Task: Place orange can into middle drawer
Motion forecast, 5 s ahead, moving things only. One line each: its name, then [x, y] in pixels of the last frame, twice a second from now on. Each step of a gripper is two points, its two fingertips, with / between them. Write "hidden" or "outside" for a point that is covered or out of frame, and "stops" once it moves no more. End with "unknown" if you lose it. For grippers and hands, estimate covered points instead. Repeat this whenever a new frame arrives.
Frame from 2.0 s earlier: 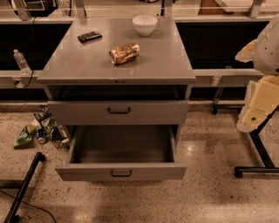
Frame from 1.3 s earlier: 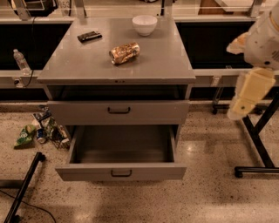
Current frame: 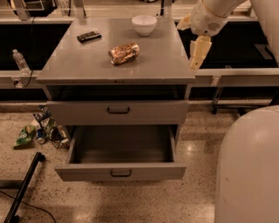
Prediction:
robot gripper: [192, 71]/[177, 28] [176, 65]/[168, 21] [161, 59]/[159, 14] [146, 56]/[148, 13] [133, 61]/[133, 21] [128, 64]/[127, 25] [128, 66]/[128, 29] [128, 65]/[130, 28] [128, 65]/[131, 29] [123, 67]/[127, 32] [120, 68]/[123, 36]

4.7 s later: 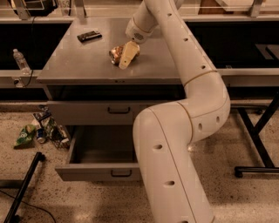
orange can: [125, 53] [125, 53] [125, 56] [120, 57] [120, 56] [120, 56] [124, 56] [128, 57] [139, 52] [152, 37] [159, 32]
robot gripper: [122, 68]/[126, 34] [118, 68]/[121, 37] [116, 65]/[117, 47] [112, 66]/[112, 48] [111, 65]/[110, 47] [113, 65]/[111, 46] [116, 65]/[113, 46] [119, 65]/[117, 47] [128, 58]/[128, 43] [138, 42]/[141, 28] [144, 37]/[150, 20]

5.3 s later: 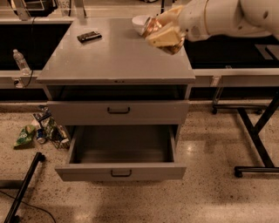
orange can: [163, 36] [152, 66] [141, 96] [135, 120] [138, 135] [140, 140] [141, 142] [139, 146] [139, 149] [135, 154] [135, 154]
robot gripper: [147, 40]/[154, 21] [138, 71]/[144, 52] [128, 101]/[134, 83] [123, 125]/[128, 108] [127, 139]/[132, 123] [130, 145]/[134, 129] [131, 146]/[135, 132] [130, 151]/[135, 136] [130, 154]/[135, 139] [126, 159]/[131, 144] [126, 159]/[131, 143]

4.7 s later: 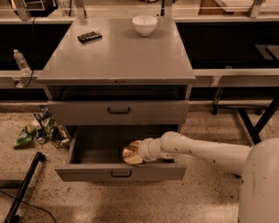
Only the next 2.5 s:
robot gripper: [125, 160]/[129, 145] [127, 159]/[132, 142] [128, 160]/[138, 137] [131, 161]/[145, 135] [141, 162]/[149, 145] [151, 162]/[154, 155]

